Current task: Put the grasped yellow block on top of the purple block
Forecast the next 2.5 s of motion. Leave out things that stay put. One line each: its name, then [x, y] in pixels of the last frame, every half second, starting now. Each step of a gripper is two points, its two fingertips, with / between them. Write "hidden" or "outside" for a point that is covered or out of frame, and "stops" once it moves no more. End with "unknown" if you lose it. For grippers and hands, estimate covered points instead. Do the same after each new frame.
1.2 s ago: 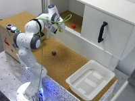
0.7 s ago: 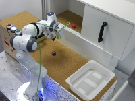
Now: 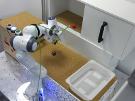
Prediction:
yellow block: [57, 42] [56, 46] [54, 48] [52, 50] [52, 50] [53, 51]
gripper: [58, 40]/[56, 39] [57, 44]/[55, 43] [55, 47]/[53, 46] [53, 49]/[51, 47] [54, 49]/[51, 48] [54, 50]/[52, 48]

